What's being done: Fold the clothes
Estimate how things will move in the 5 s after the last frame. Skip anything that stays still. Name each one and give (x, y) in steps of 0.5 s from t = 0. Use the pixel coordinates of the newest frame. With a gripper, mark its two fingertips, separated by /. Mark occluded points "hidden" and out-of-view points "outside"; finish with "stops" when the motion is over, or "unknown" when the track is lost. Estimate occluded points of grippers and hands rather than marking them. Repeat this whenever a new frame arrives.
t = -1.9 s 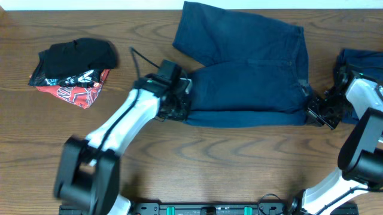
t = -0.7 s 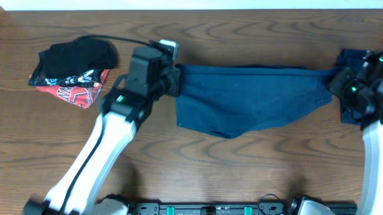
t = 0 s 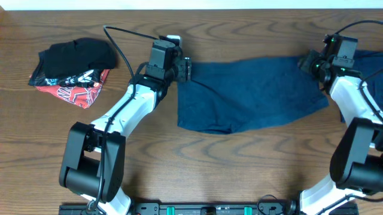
navy blue shorts: (247, 94) (247, 94) (247, 94) (247, 94) (247, 96) (235, 97) (235, 97) (236, 96) (238, 96) (245, 96) (249, 95)
robot's left gripper: (168, 59)/(190, 61) (161, 80)/(184, 81) (179, 90)/(199, 90) (202, 99)/(220, 102) (197, 117)/(215, 118) (172, 105)/(189, 102) (173, 87)/(190, 85) (194, 96)/(212, 97) (199, 106)/(217, 108) (202, 106)/(219, 108) (226, 98)/(243, 100)
robot's right gripper: (299, 56)/(316, 65) (287, 69)/(293, 72) (298, 93)/(313, 102) (319, 101)/(336, 113) (313, 111)/(313, 111) (300, 121)/(301, 121) (304, 104)/(318, 115) (289, 103)/(303, 108) (289, 105)/(289, 105) (311, 105)/(311, 105) (306, 97)/(306, 97)

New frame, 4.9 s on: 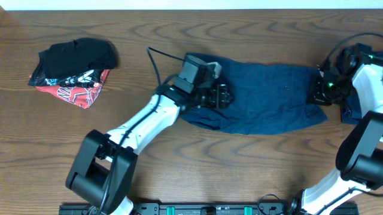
navy blue shorts: (251, 96) (233, 92) (229, 91) (225, 90) (224, 89) (224, 83) (222, 81) (220, 79) (215, 78) (205, 84) (198, 93)
robot's left gripper: (221, 97)/(238, 98) (233, 103)/(250, 102) (230, 110)/(246, 105) (234, 107)/(250, 100) (228, 106)/(244, 101) (173, 90)/(188, 82) (164, 96)/(179, 89) (178, 101)/(179, 100) (180, 121)/(181, 121) (189, 131)/(192, 131) (171, 131)/(178, 129)
robot's right gripper: (308, 99)/(308, 99) (288, 92)/(288, 92) (285, 87)/(285, 87) (268, 82)/(268, 82) (266, 82)/(266, 82) (268, 72)/(268, 72) (265, 56)/(265, 56) (259, 57)/(259, 57) (262, 51)/(262, 51) (223, 65)/(223, 65) (214, 70)/(214, 70)

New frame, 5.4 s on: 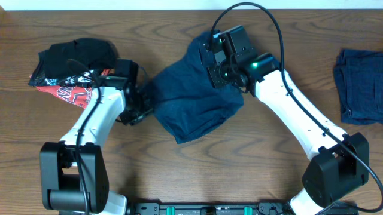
navy blue shorts: (196, 93) (189, 96) (182, 100) (178, 102) (179, 102) (179, 103) (179, 104) (179, 107) stops
robot's left gripper: (142, 118)/(151, 113) (143, 117)/(151, 112) (143, 117)/(151, 112) (142, 117)/(151, 112) (151, 115)/(159, 110) (166, 112)/(174, 107) (174, 110)/(180, 106) (175, 115)/(182, 111) (154, 124)/(164, 121) (137, 103)/(157, 98) (149, 100)/(163, 96)
robot's right gripper: (212, 70)/(212, 70) (192, 76)/(192, 76) (170, 98)/(173, 95) (172, 103)/(179, 95) (218, 71)/(228, 66) (207, 88)/(216, 84) (204, 92)/(212, 88) (187, 111)/(193, 106) (175, 126)/(180, 118) (179, 121)/(185, 114) (208, 97)/(217, 93)

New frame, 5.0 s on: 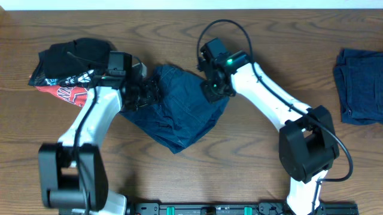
navy blue shorts: (178, 109) (175, 111) (172, 113) (171, 124) (174, 136) (174, 136) (174, 136) (173, 136) (172, 136) (164, 136) (223, 76)
robot's left gripper: (149, 100)/(163, 96) (156, 106)/(157, 106) (156, 106)/(157, 105) (155, 129)/(156, 129) (152, 152)/(153, 151) (140, 139)/(160, 131) (129, 127)/(155, 118) stops
robot's right gripper: (208, 97)/(217, 93) (222, 110)/(230, 107) (212, 116)/(219, 114) (214, 115)/(216, 114) (215, 113)/(217, 112) (215, 113)/(221, 111) (220, 115)/(230, 113) (212, 109)/(228, 109) (196, 116)/(211, 116) (196, 114)/(196, 114) (262, 63)/(262, 63)

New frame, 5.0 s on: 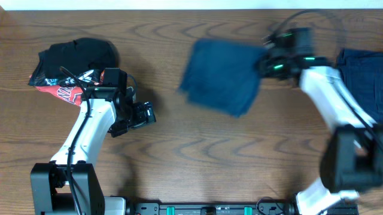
navy blue shorts: (223, 76) (292, 83) (357, 90) (361, 97) stops
robot's left gripper: (128, 129)/(154, 120) (128, 130)/(154, 122) (128, 131)/(154, 122) (128, 133)/(154, 124) (128, 122)/(154, 115) (115, 117)/(143, 111) (101, 112)/(133, 106) (90, 116)/(125, 110) stops
robot's right gripper: (262, 63)/(262, 63) (369, 76)/(369, 76) outside outside (372, 80)/(382, 97) (285, 71)/(314, 75) (301, 65)/(334, 73) (302, 109)/(334, 122) (301, 121)/(333, 134) (293, 107)/(328, 109) (281, 119)/(314, 119)

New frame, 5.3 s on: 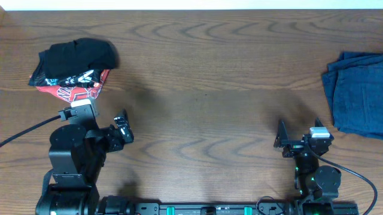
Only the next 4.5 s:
robot's left gripper: (90, 116)/(125, 111) (90, 116)/(125, 111) (92, 119)/(127, 114) (92, 136)/(127, 132) (97, 130)/(130, 127) (94, 117)/(128, 115) (99, 119)/(132, 119) stops

